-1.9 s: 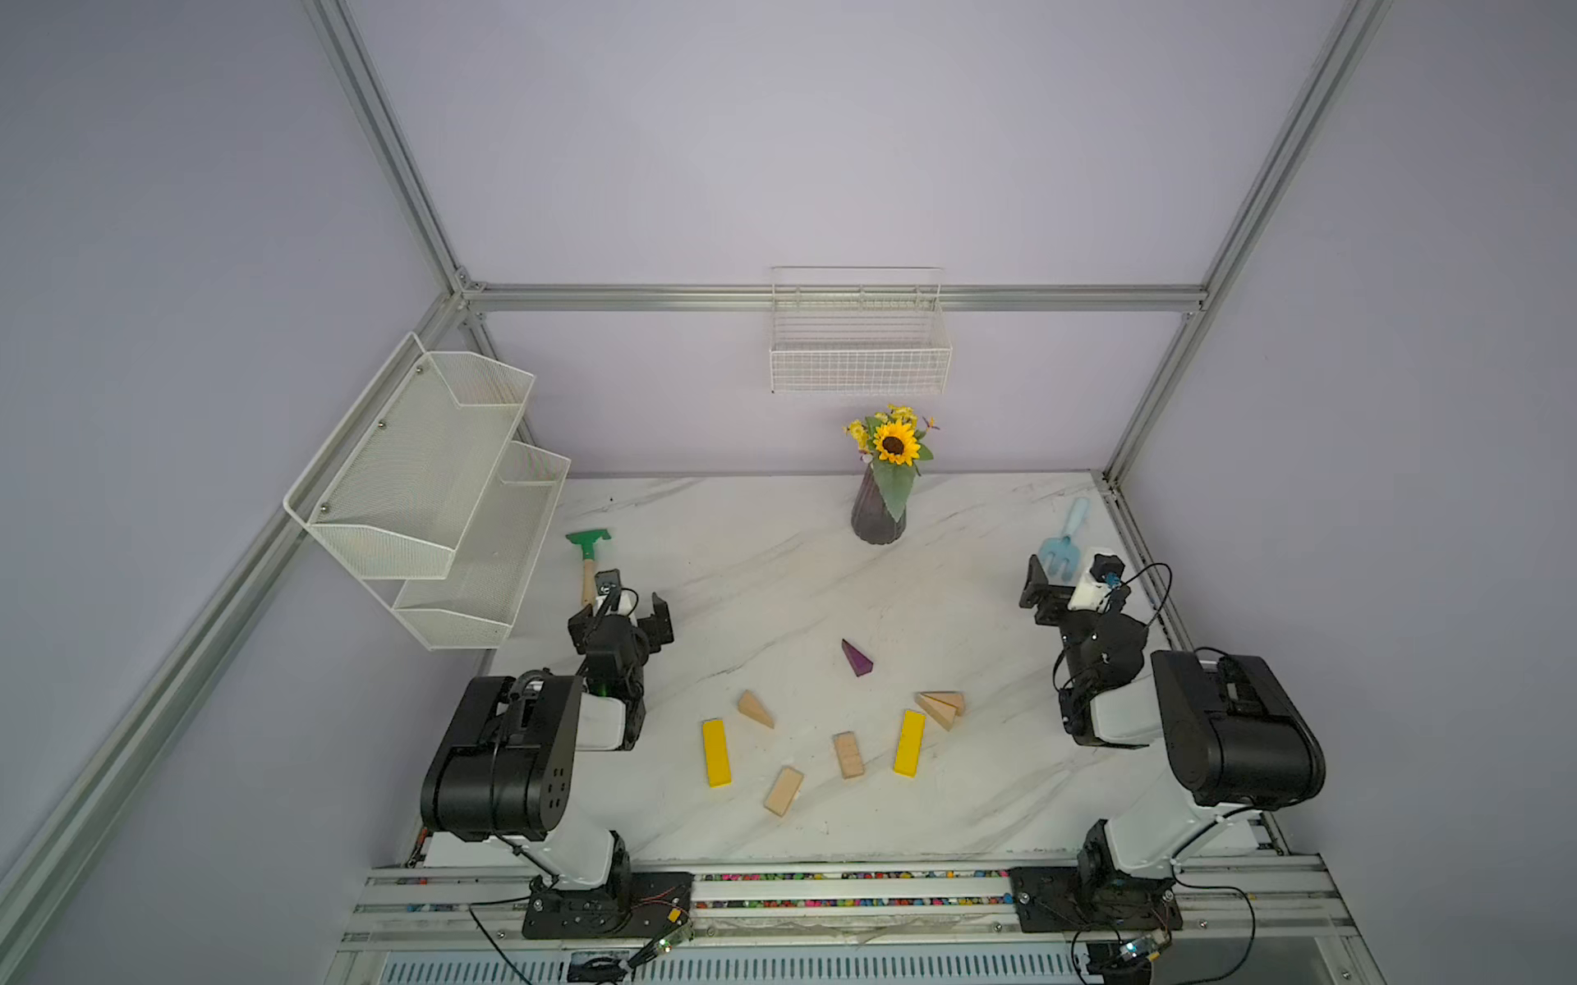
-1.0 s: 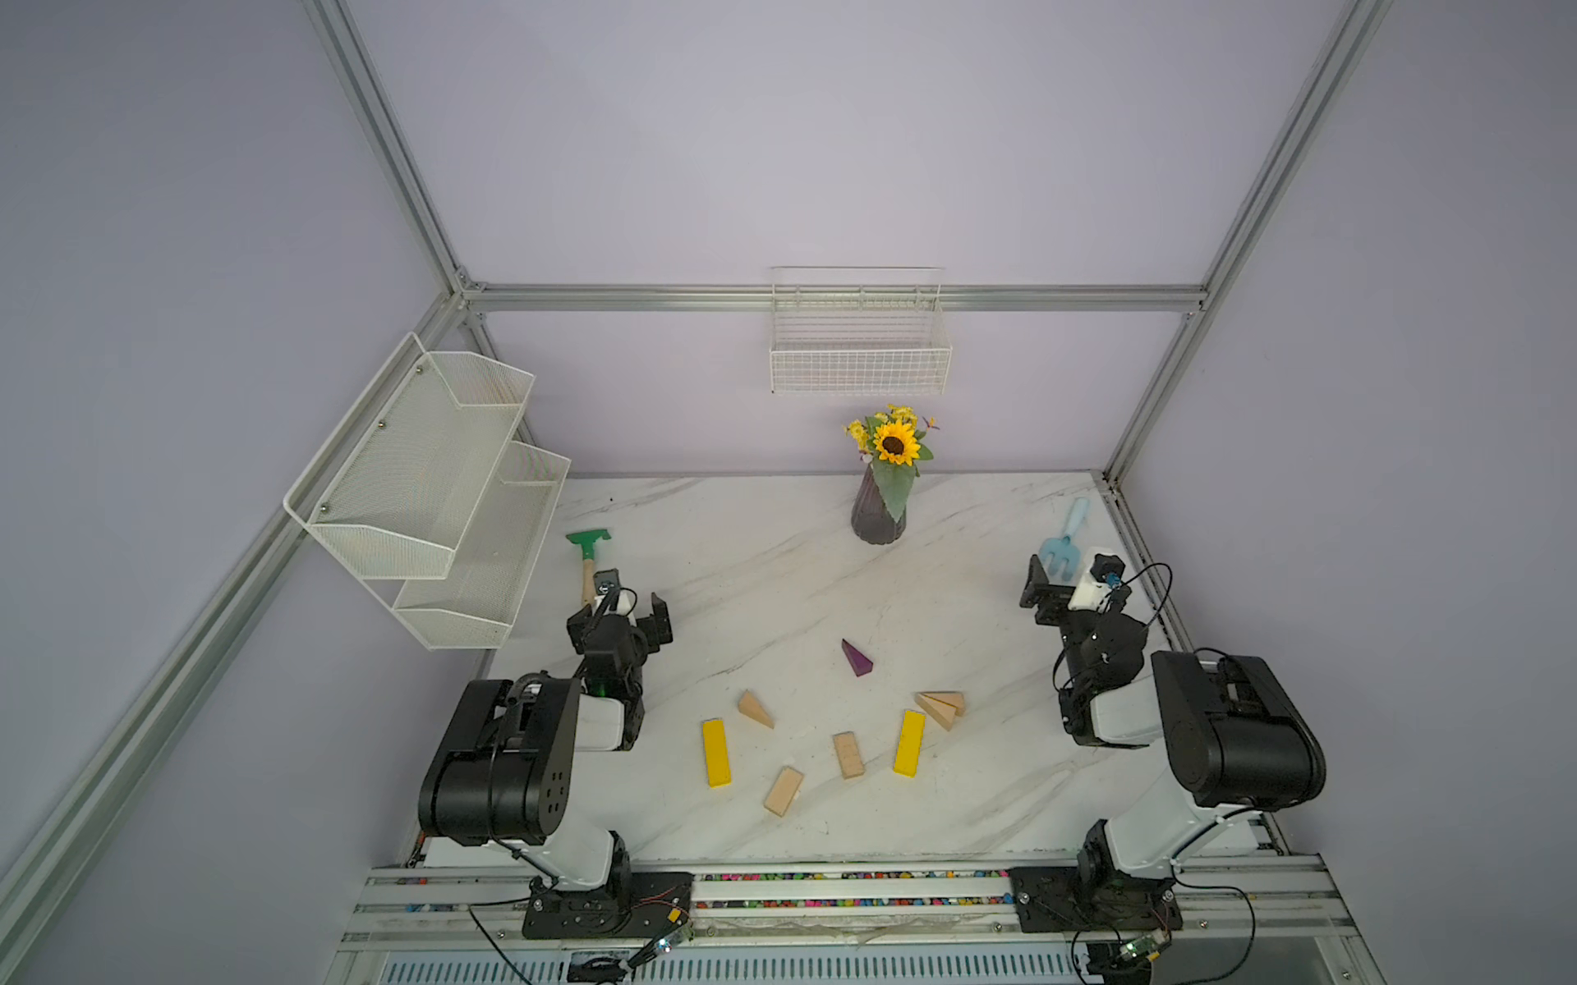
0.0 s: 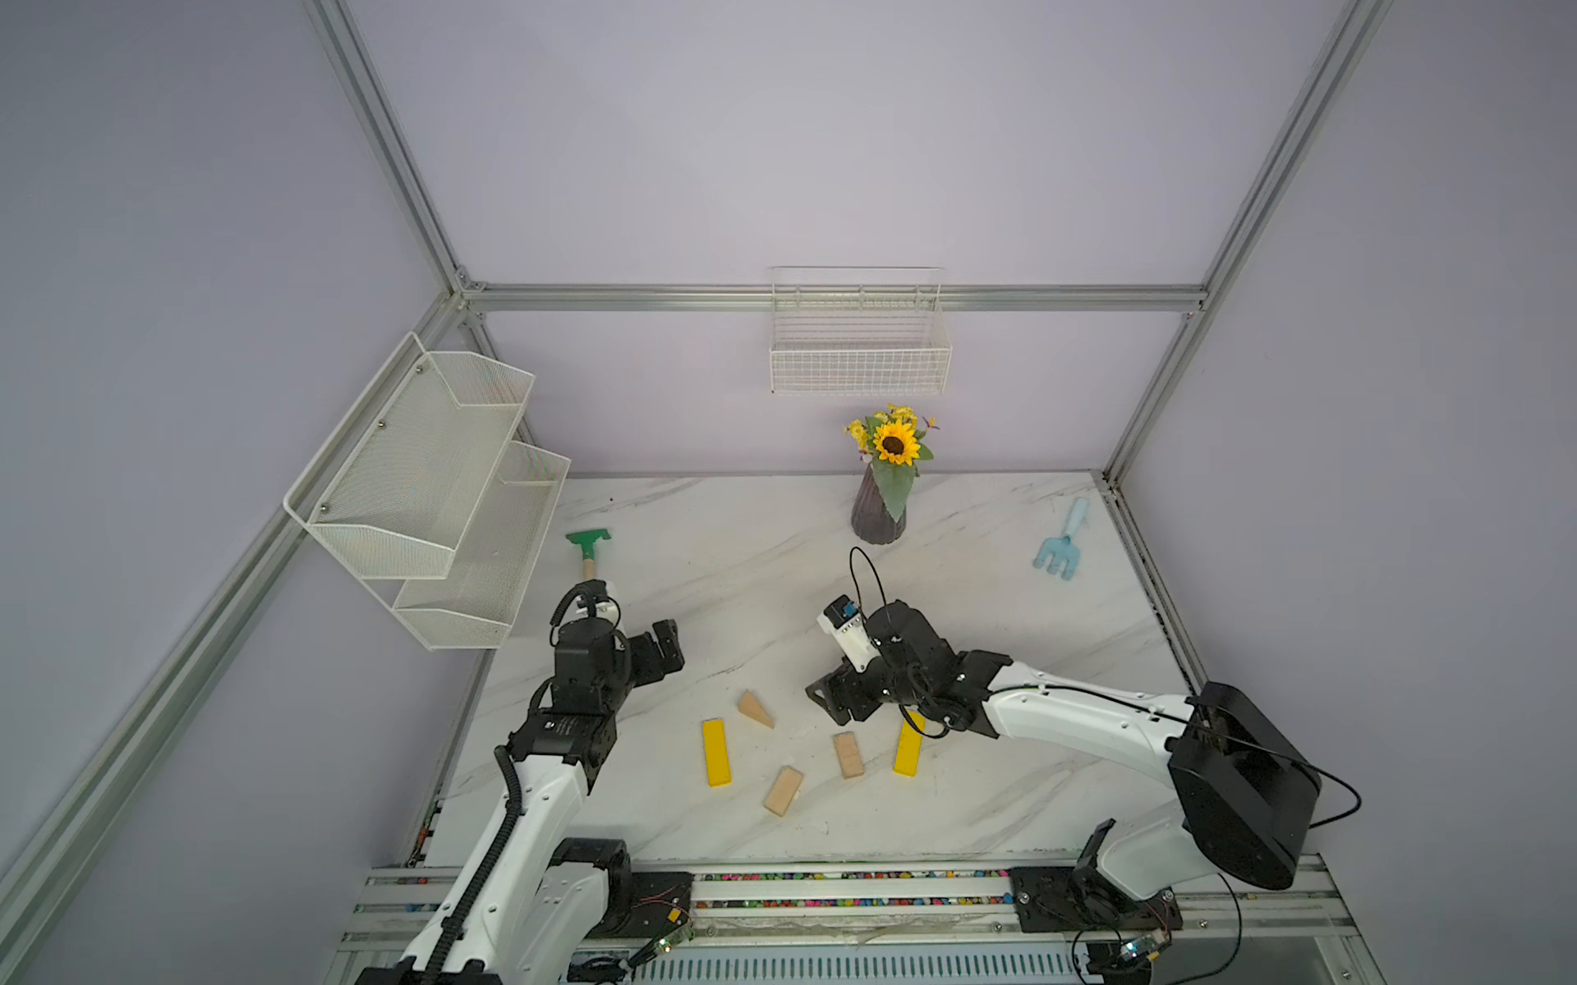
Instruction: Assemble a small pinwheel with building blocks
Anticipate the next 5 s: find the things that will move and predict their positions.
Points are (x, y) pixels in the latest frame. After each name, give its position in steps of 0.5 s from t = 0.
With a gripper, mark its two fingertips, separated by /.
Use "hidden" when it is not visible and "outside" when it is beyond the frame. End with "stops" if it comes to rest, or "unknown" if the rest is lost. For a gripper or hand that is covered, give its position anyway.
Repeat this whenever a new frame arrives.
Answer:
wooden rectangular block: (848, 754) (848, 754) (848, 754) (850, 762) hidden hidden hidden hidden hidden hidden (830, 613)
robot's left gripper: (613, 641)/(674, 625) (621, 661)/(679, 640) (630, 672)/(686, 649) (636, 673)/(691, 650) (639, 674)/(694, 651) (641, 676)/(695, 653) (644, 680)/(698, 656) (650, 681)/(703, 656) (651, 681)/(704, 656) (632, 666)/(688, 637) (627, 677)/(685, 651)
robot's right gripper: (809, 691)/(843, 663) (824, 755)/(835, 703) (843, 773)/(843, 717) (849, 789)/(845, 731) (842, 768)/(842, 724) (824, 741)/(835, 708) (810, 653)/(838, 640) (858, 623)/(888, 620) (811, 614)/(849, 609) (776, 626)/(828, 610) (743, 787)/(779, 742)

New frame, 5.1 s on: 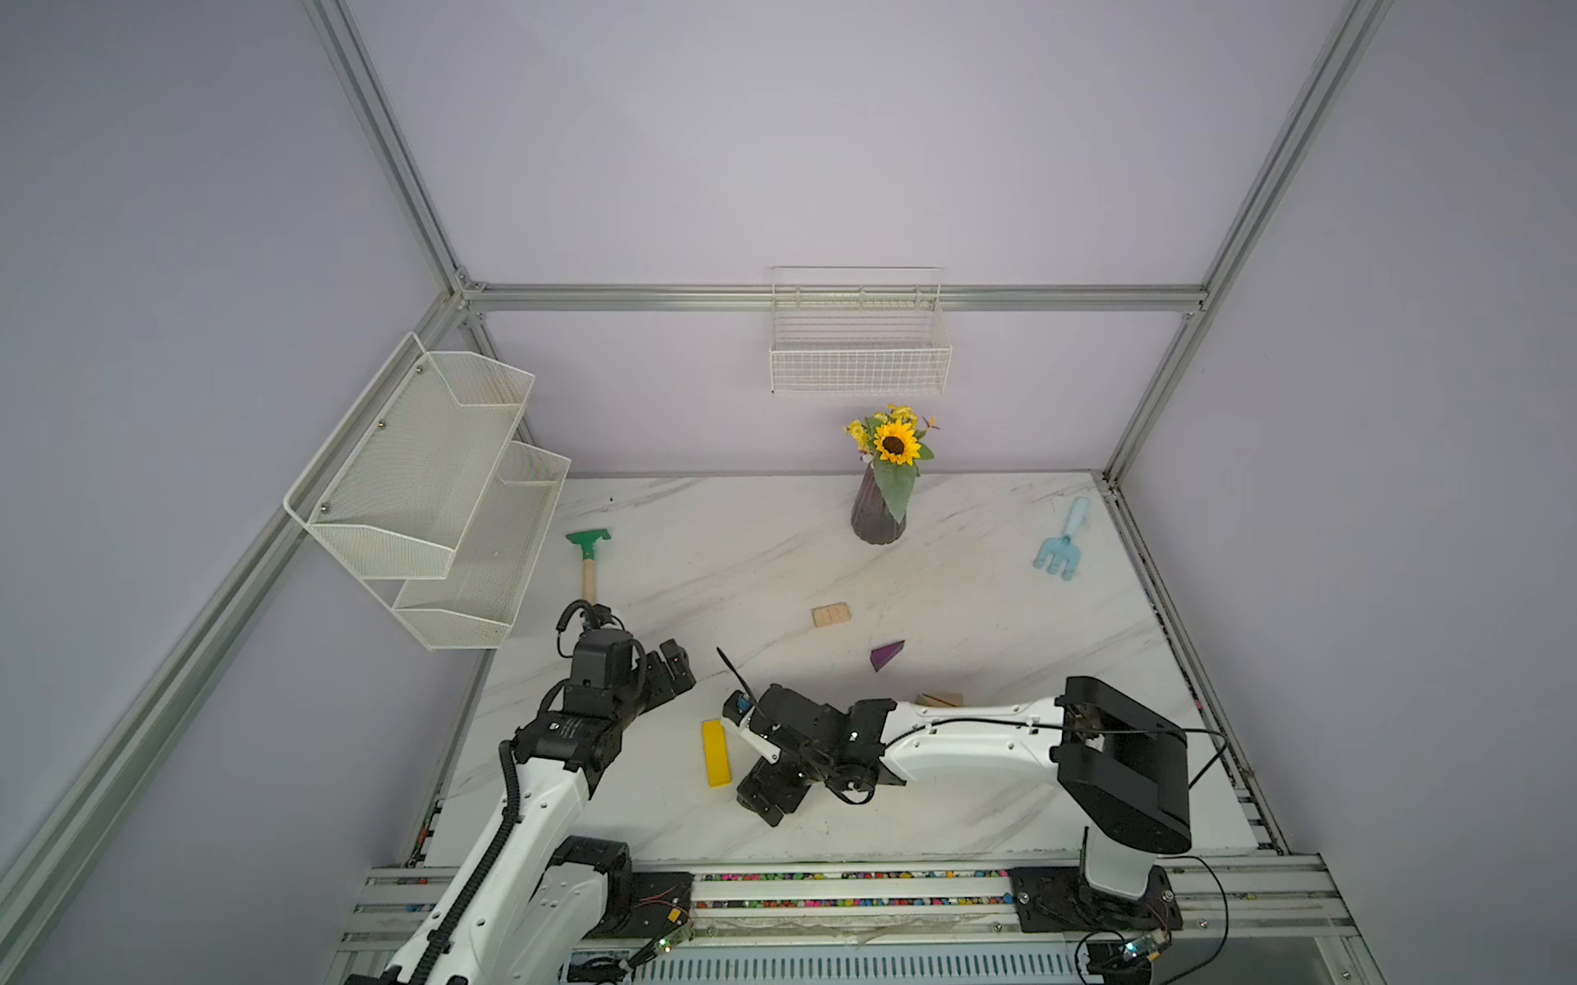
robot's right gripper: (741, 801)/(775, 755) (760, 807)/(793, 762) (766, 808)/(790, 779) (810, 735)/(840, 718) (820, 659)/(852, 652) (820, 632)/(852, 629) (815, 626)/(846, 623) (808, 625)/(848, 621) (812, 610)/(849, 606) (830, 583)/(834, 583) (830, 591)/(835, 591)

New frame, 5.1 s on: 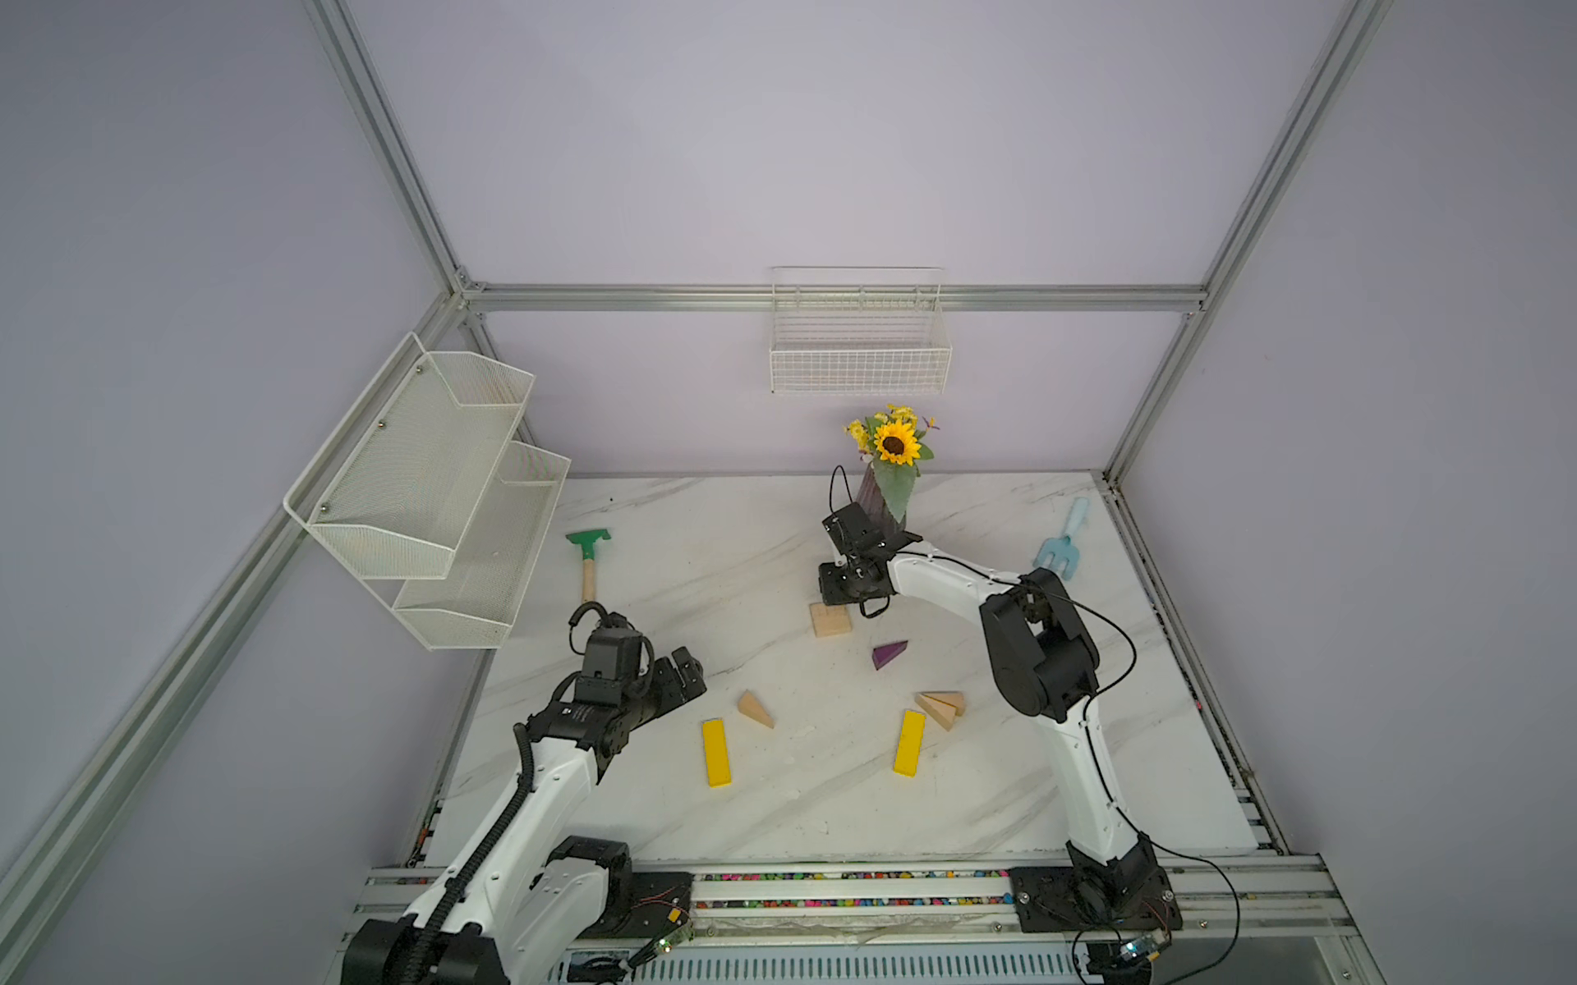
wooden wedge block: (754, 707) (754, 707) (754, 707) (754, 707) hidden hidden hidden hidden (784, 660) stops
robot's left gripper: (646, 696)/(700, 667) (647, 696)/(701, 667) (647, 697)/(701, 669) (676, 632)/(737, 650) (749, 659)/(768, 723) (764, 682)/(770, 732) (768, 695)/(770, 713) (781, 669)/(785, 677) (801, 653)/(805, 660) (802, 650)/(808, 658) (800, 638)/(817, 659)
robot's right gripper: (830, 591)/(834, 591) (826, 593)/(831, 593) (819, 578)/(827, 577) (836, 553)/(852, 550) (890, 620)/(911, 617) (904, 621)/(945, 621) stops

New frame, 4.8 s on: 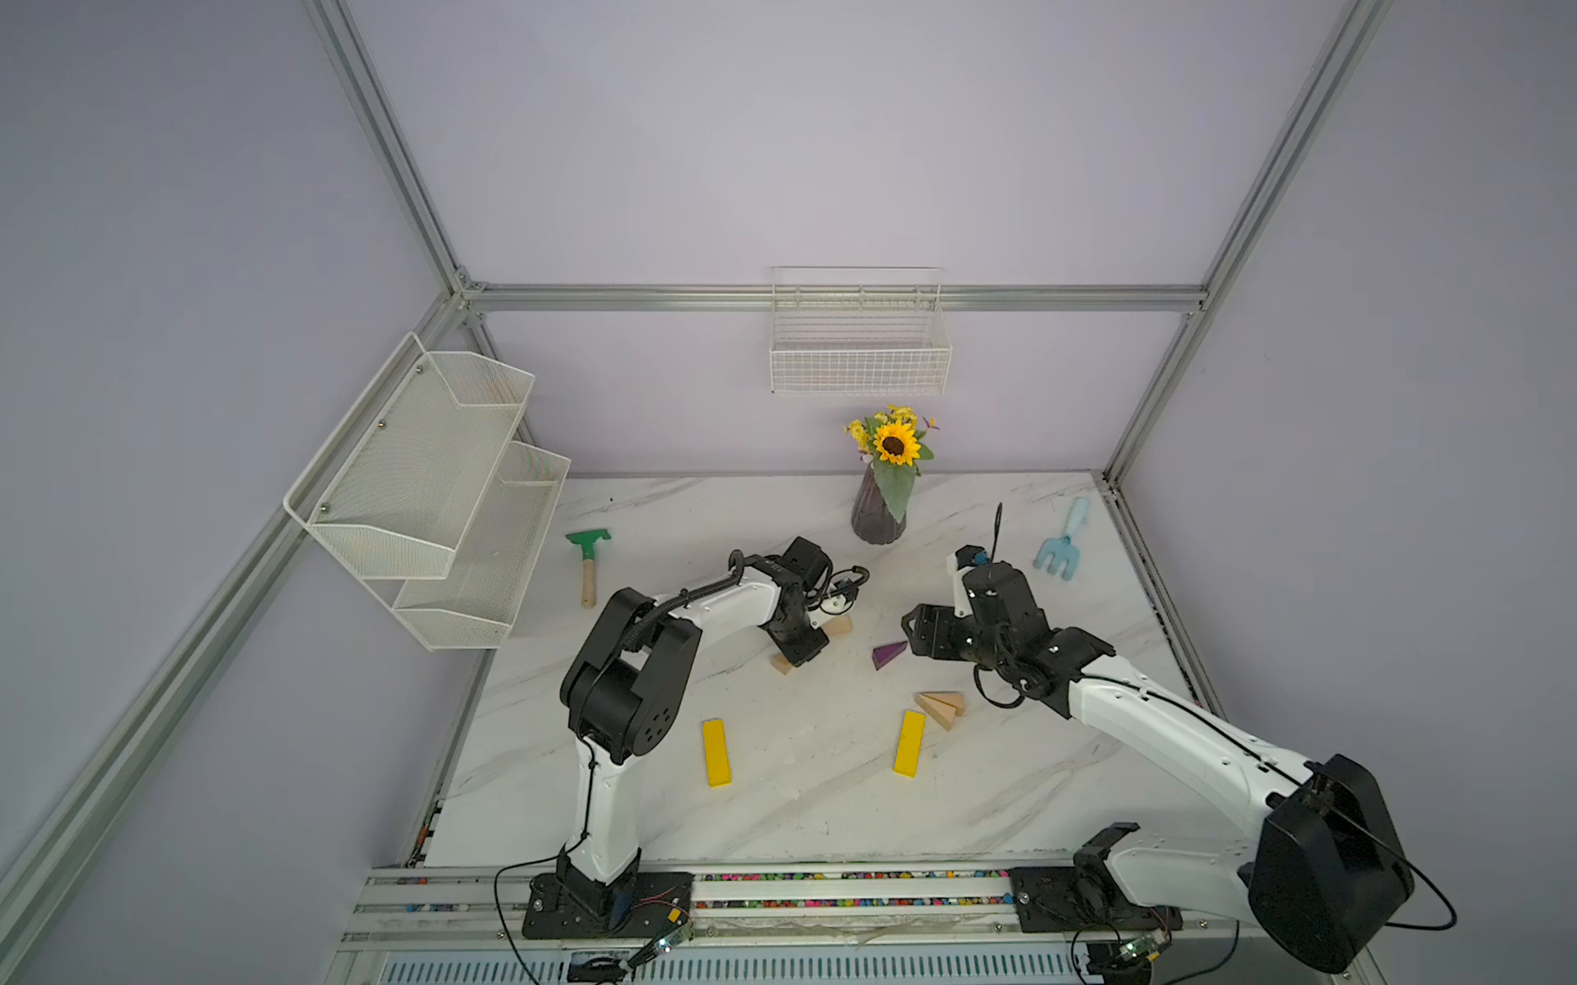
purple wedge block: (887, 653) (887, 653) (887, 653) (887, 653) (887, 653) (882, 638) (876, 617) (859, 579) (831, 567) (806, 565) (795, 572)
robot's left gripper: (802, 644)/(813, 658) (784, 636)/(808, 663) (750, 587)/(793, 615) (723, 614)/(774, 637) (731, 614)/(783, 636) (731, 623)/(784, 643) (730, 624)/(783, 645) (731, 624)/(785, 644) (736, 627)/(790, 648) stops
robot's right gripper: (904, 621)/(944, 624) (899, 621)/(941, 620) (887, 633)/(920, 601) (890, 657)/(913, 618) (887, 668)/(906, 633) (883, 655)/(888, 646) (880, 642)/(885, 637) (861, 590)/(866, 588) (835, 573)/(841, 570) (800, 582)/(805, 579) (792, 587)/(798, 584)

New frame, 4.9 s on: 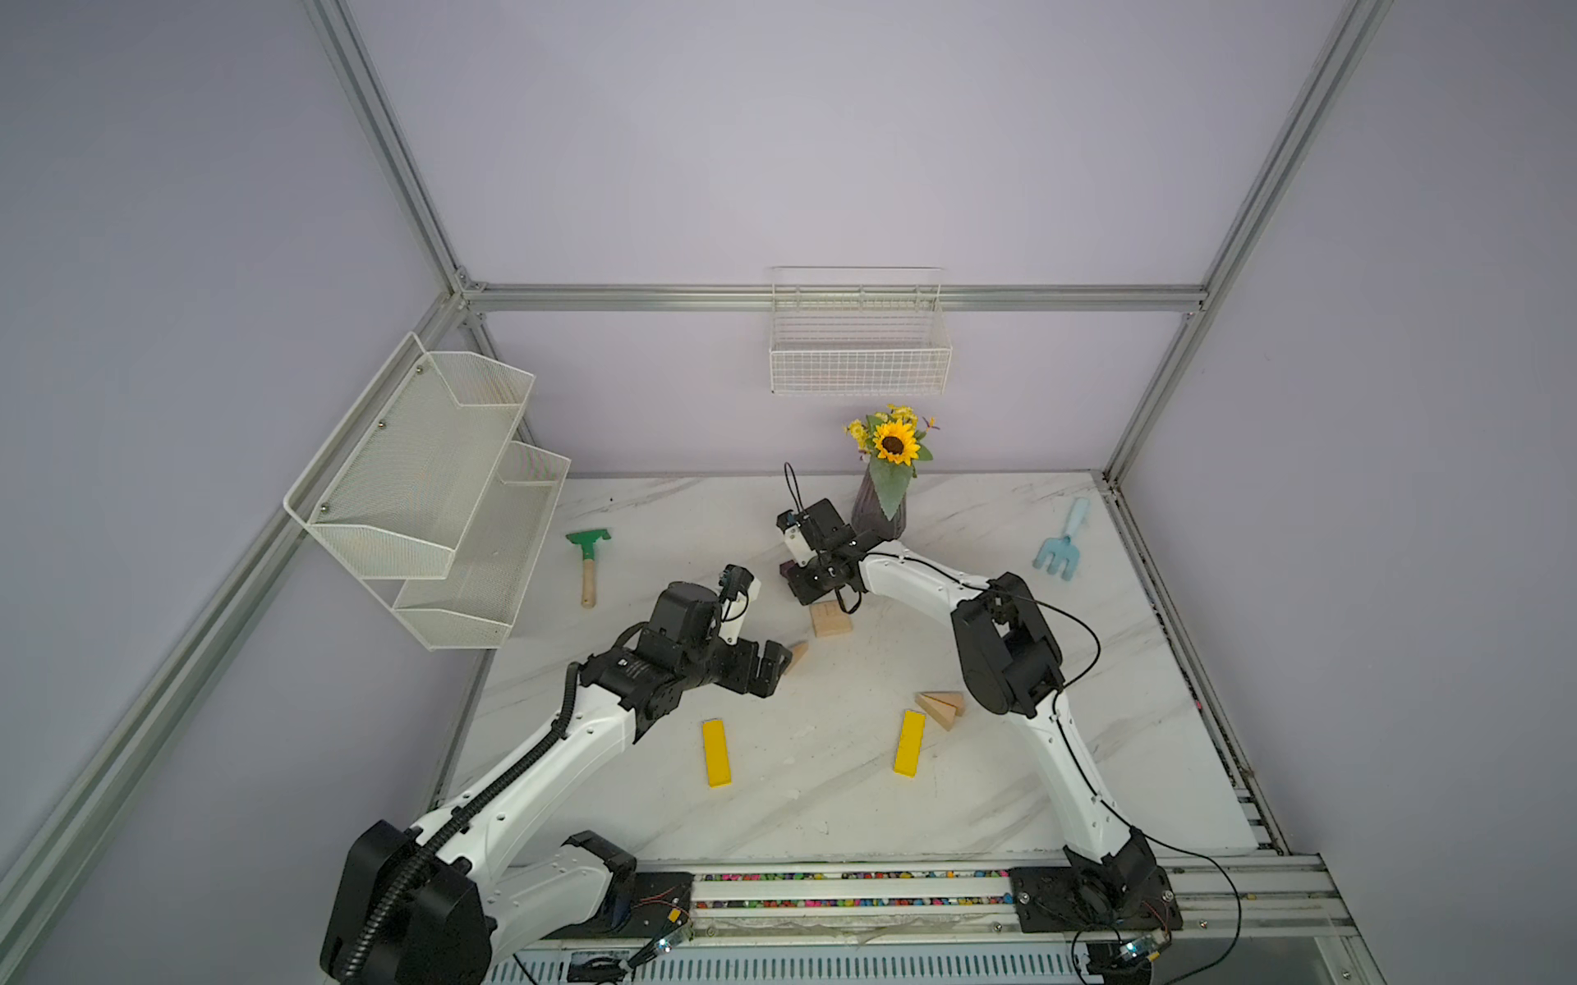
wooden wedge block: (944, 699) (944, 699) (944, 699) (944, 699) (944, 699) (944, 699) (944, 699) (943, 699) (942, 699) (933, 677) (925, 653)
robot's left gripper: (735, 638)/(790, 657) (736, 638)/(791, 657) (736, 638)/(791, 657) (736, 637)/(790, 657) (735, 638)/(790, 657) (736, 639)/(791, 658) (742, 642)/(796, 661) (747, 641)/(800, 660) (747, 642)/(800, 660) (747, 643)/(800, 661) (780, 639)/(831, 662)
robot's right gripper: (792, 586)/(798, 583) (792, 592)/(798, 589) (789, 594)/(796, 590) (783, 599)/(802, 587) (795, 528)/(824, 514) (893, 647)/(928, 641) (942, 697)/(977, 704) (959, 715)/(984, 723) (958, 722)/(980, 728) (937, 682)/(959, 685) (925, 655)/(945, 657)

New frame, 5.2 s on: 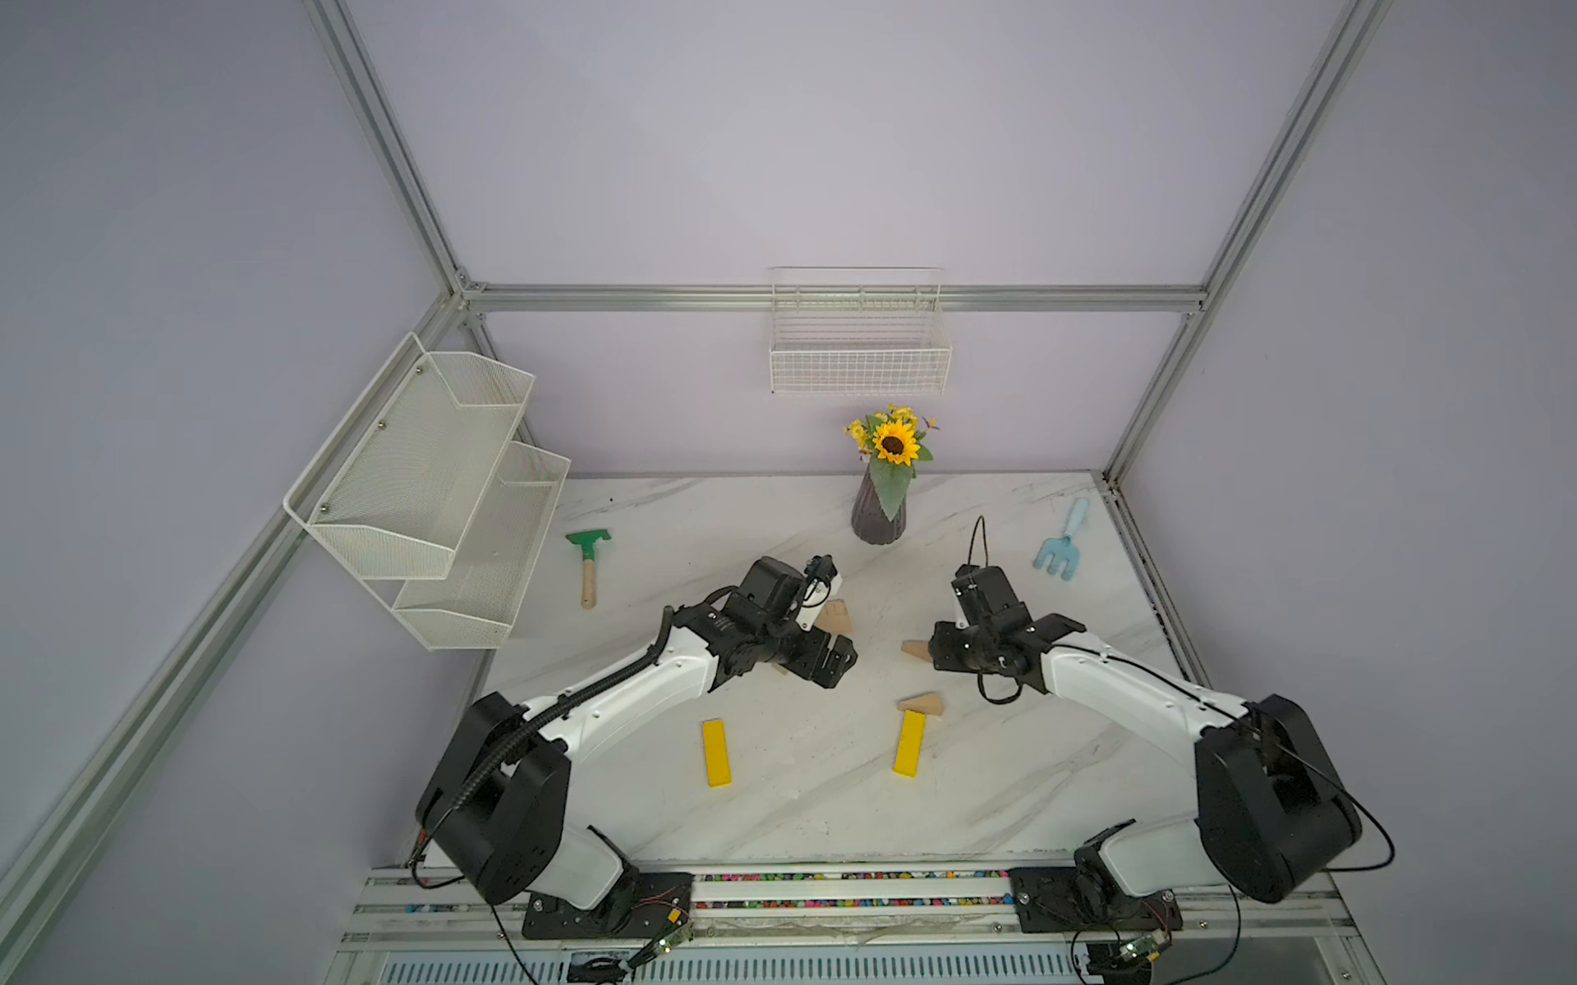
wooden wedge block: (924, 650) (924, 650) hidden hidden hidden hidden hidden hidden hidden (860, 574) (860, 574)
robot's left gripper: (805, 631)/(856, 659) (883, 625)/(914, 667) (914, 635)/(930, 668) (917, 645)/(921, 651) (878, 589)/(884, 593) (861, 582)/(867, 585) (857, 581)/(863, 585) (846, 578)/(863, 587) (836, 573)/(873, 590) (807, 542)/(858, 559) (746, 603)/(804, 617)
robot's right gripper: (930, 646)/(952, 648) (957, 618)/(989, 629) (979, 596)/(1020, 615) (986, 591)/(1027, 611) (982, 604)/(1021, 623) (977, 608)/(1015, 628) (972, 611)/(1010, 630) (970, 613)/(1008, 632) (957, 590)/(1003, 590) (929, 661)/(956, 632) (912, 708)/(926, 678)

